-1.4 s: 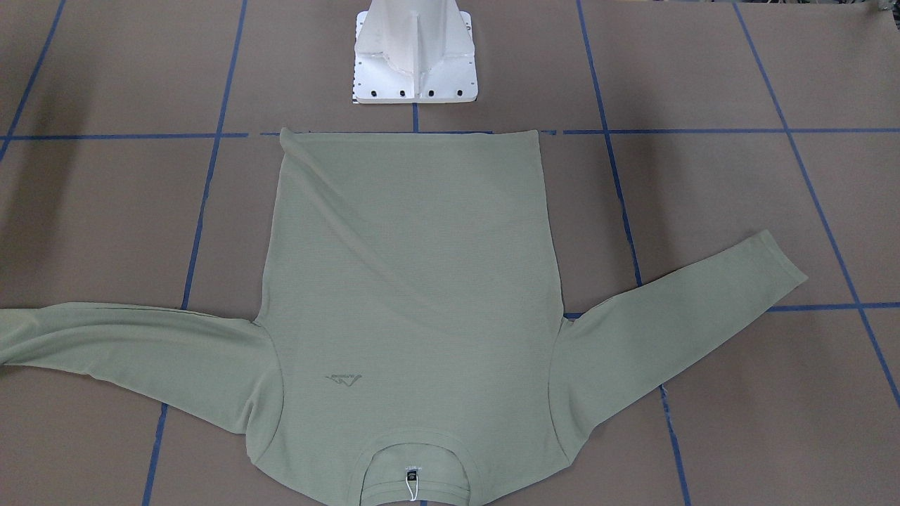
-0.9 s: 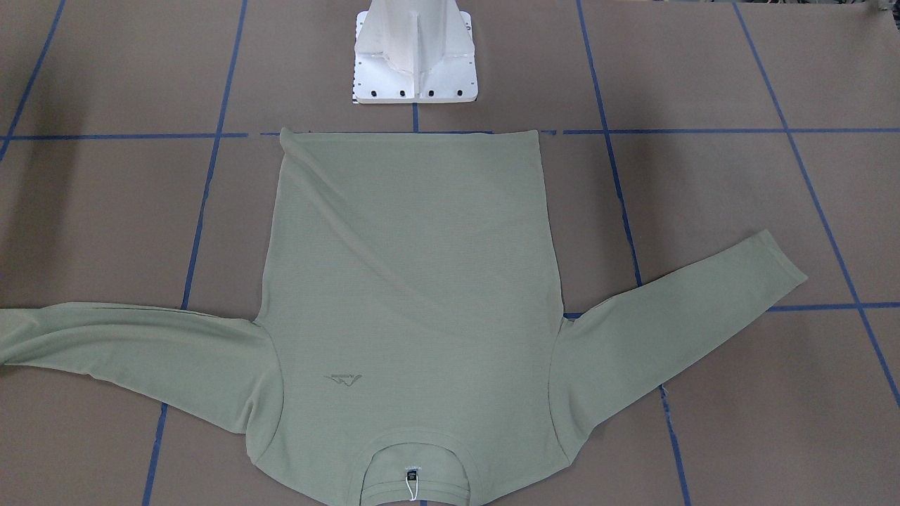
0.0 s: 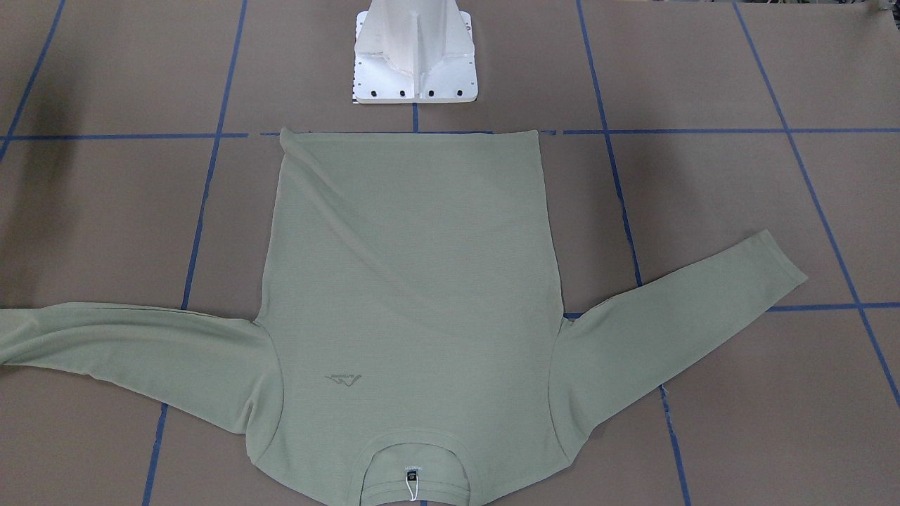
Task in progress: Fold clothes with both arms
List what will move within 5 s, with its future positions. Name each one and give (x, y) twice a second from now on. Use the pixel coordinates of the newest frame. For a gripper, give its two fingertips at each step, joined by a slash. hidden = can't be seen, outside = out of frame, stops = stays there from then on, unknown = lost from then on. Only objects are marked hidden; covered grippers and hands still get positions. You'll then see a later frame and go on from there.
green long-sleeved shirt: (408, 326) (408, 326) (408, 326) (408, 326) (408, 326) (409, 326) (416, 326) (424, 326) (434, 325) (443, 324) (450, 322)
robot's right gripper: outside outside outside (15, 319)/outside (17, 319)/outside (13, 324)/outside (13, 322)/(12, 322) (98, 297)/(97, 297) (303, 305)/(301, 305) (476, 284)/(474, 284) (507, 283)/(505, 283)

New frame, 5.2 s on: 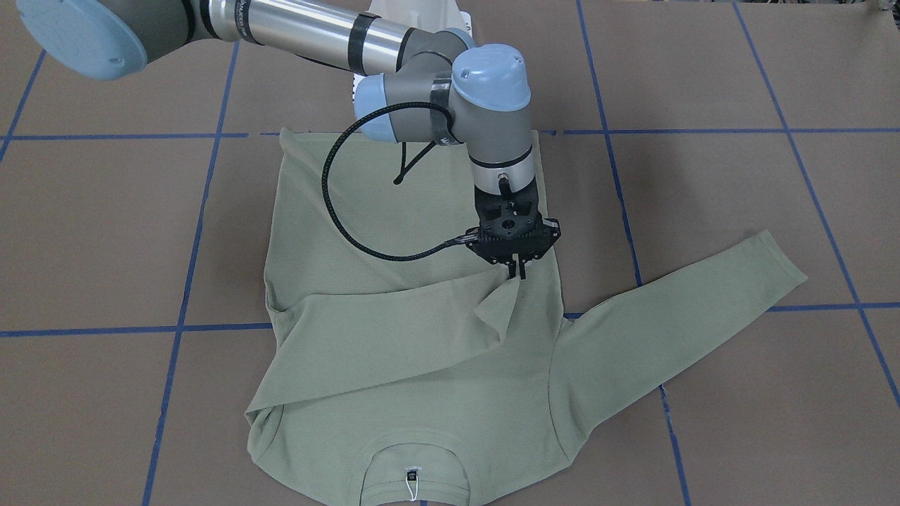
robot's left gripper: outside outside outside/(869, 227) (846, 240)/(797, 237) (823, 250)/(780, 256) (806, 257)/(767, 264) (800, 257)/(763, 264) (792, 260)/(766, 265) (780, 262)/(769, 264) (760, 258)/(759, 258) (716, 274)/(716, 274)
robot's right gripper: (520, 276)/(513, 277) (559, 263)/(515, 267) (486, 267)/(427, 264) (270, 253)/(204, 251) (113, 246)/(40, 251) (63, 240)/outside (64, 233)/outside (66, 230)/outside (67, 229)/outside (65, 229)/outside (43, 224)/outside

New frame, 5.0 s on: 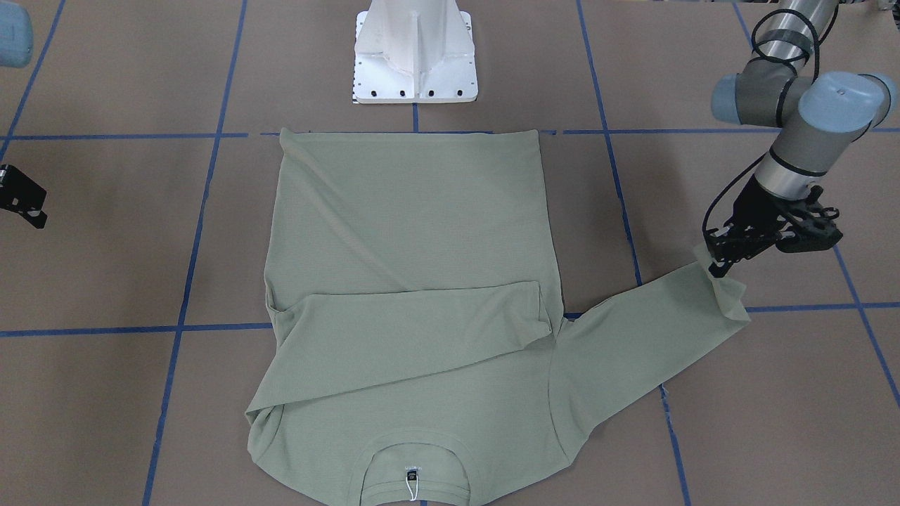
green long-sleeved shirt: (444, 323) (432, 323) (420, 322) (409, 322) stops
robot's left gripper: (715, 275)/(714, 275) (610, 296)/(610, 296) (393, 263)/(392, 263) (300, 245)/(299, 245) (265, 224)/(250, 225) (312, 237)/(258, 234) (405, 239)/(352, 231) (499, 190)/(447, 175) (520, 173)/(467, 156) (528, 167)/(476, 148) (530, 164)/(478, 145)
robot's right gripper: (42, 223)/outside outside outside outside outside outside (11, 184)/outside (100, 171)/(51, 170) (219, 154)/(174, 151) (302, 150)/(258, 148) (314, 147)/(270, 145)

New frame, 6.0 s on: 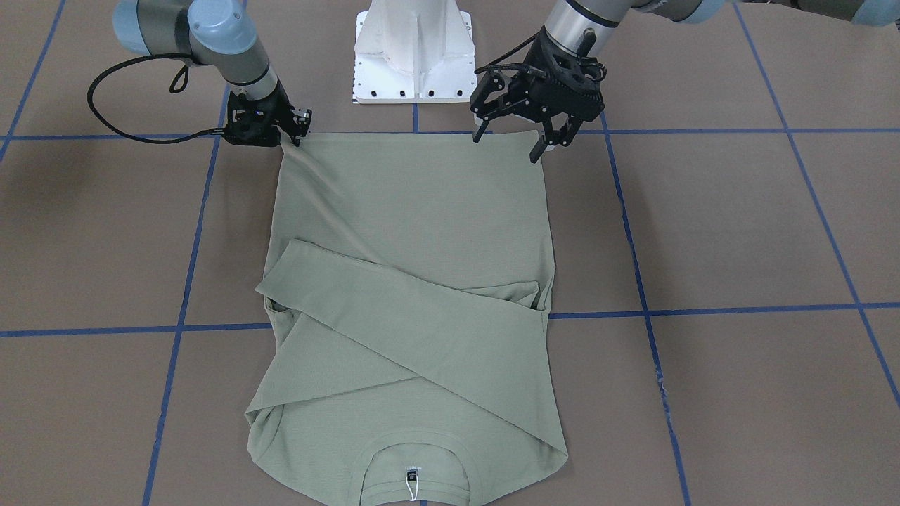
green long-sleeved shirt: (409, 322) (409, 322) (409, 322) (409, 322) (409, 322) (409, 322) (409, 322) (409, 321) (409, 320) (406, 294) (402, 267)
robot's left gripper: (529, 160)/(477, 141) (531, 162)/(479, 143) (552, 164)/(503, 153) (552, 147)/(509, 145) (548, 141)/(511, 142) (547, 139)/(516, 141) (540, 135)/(517, 137) (542, 140)/(519, 142) (538, 143)/(523, 144) (528, 137)/(526, 137) (530, 112)/(528, 112)
robot's right gripper: (299, 143)/(281, 142) (294, 139)/(292, 139) (299, 130)/(298, 130) (302, 126)/(301, 126) (304, 126)/(302, 126) (304, 125)/(303, 125) (304, 124)/(303, 124) (303, 125)/(302, 125) (303, 126)/(301, 126) (301, 125)/(300, 125) (289, 107)/(288, 108)

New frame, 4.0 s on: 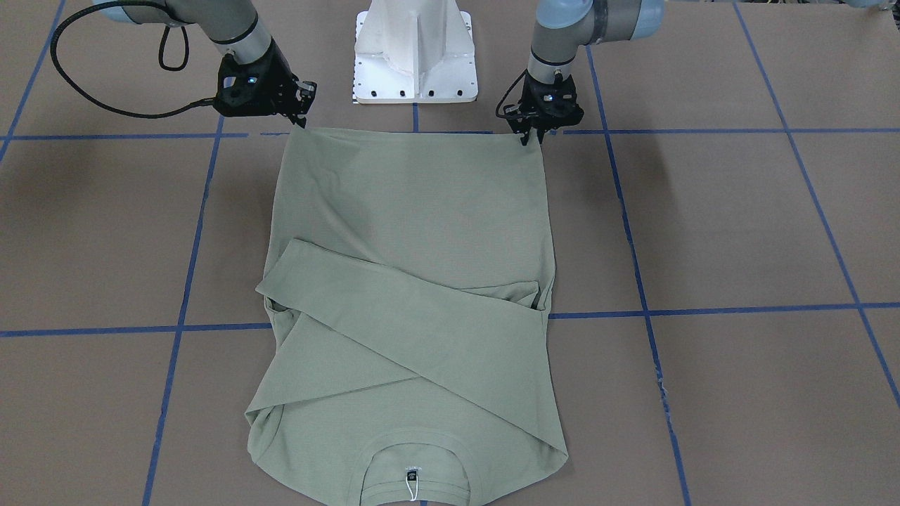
green long-sleeved shirt: (409, 320) (406, 293) (402, 266) (399, 245) (399, 255) (398, 265) (398, 274) (399, 278) stops
robot's left gripper: (538, 143)/(524, 144) (528, 137)/(526, 137) (530, 111)/(528, 111) (525, 46)/(523, 46) (508, 18)/(506, 18) (509, 94)/(506, 94) (513, 194)/(511, 194) (536, 281)/(534, 281) (550, 316)/(548, 316) (545, 327)/(543, 328) (545, 332)/(543, 333)
robot's right gripper: (303, 126)/(301, 126) (301, 125)/(300, 125) (288, 106)/(287, 106) (272, 38)/(271, 39) (264, 37)/(263, 38) (245, 118)/(244, 118) (232, 201)/(231, 201) (227, 242)/(226, 242) (232, 274)/(231, 273) (236, 303)/(235, 302) (238, 312)/(237, 311)

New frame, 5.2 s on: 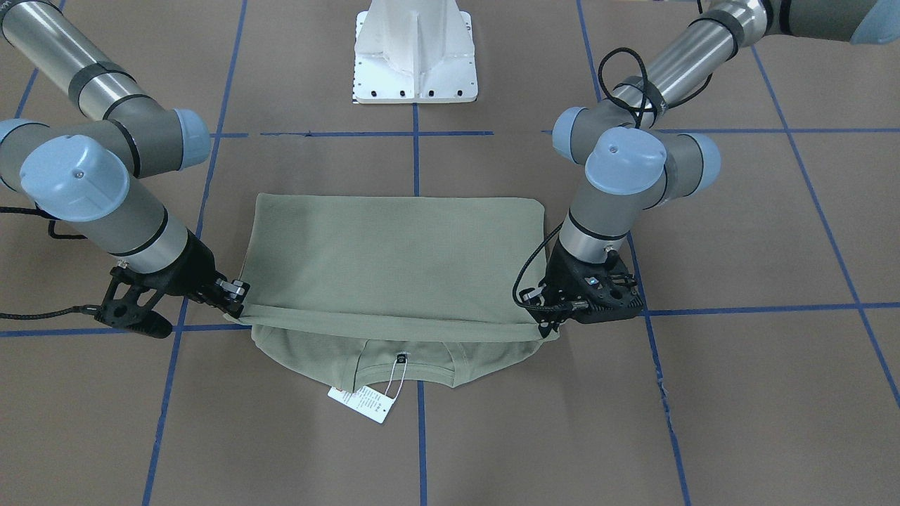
green long-sleeved shirt: (401, 285) (401, 285) (401, 285) (401, 285) (398, 283) (393, 279) (388, 276) (359, 237) (351, 218) (343, 201) (343, 201)
robot's left gripper: (545, 333)/(543, 333) (548, 332)/(530, 333) (562, 324)/(511, 327) (561, 319)/(509, 322) (558, 317)/(507, 319) (557, 316)/(505, 318) (553, 314)/(502, 316) (550, 311)/(497, 312) (546, 303)/(493, 302) (523, 247)/(476, 245) (499, 194)/(460, 201)
robot's right gripper: (239, 312)/(237, 311) (251, 313)/(225, 308) (266, 293)/(219, 284) (297, 223)/(253, 215) (297, 219)/(255, 211) (288, 214)/(271, 211) (277, 187)/(275, 187) (281, 100)/(278, 99) (307, 59)/(277, 56) (307, 87)/(267, 82) (304, 107)/(265, 101)

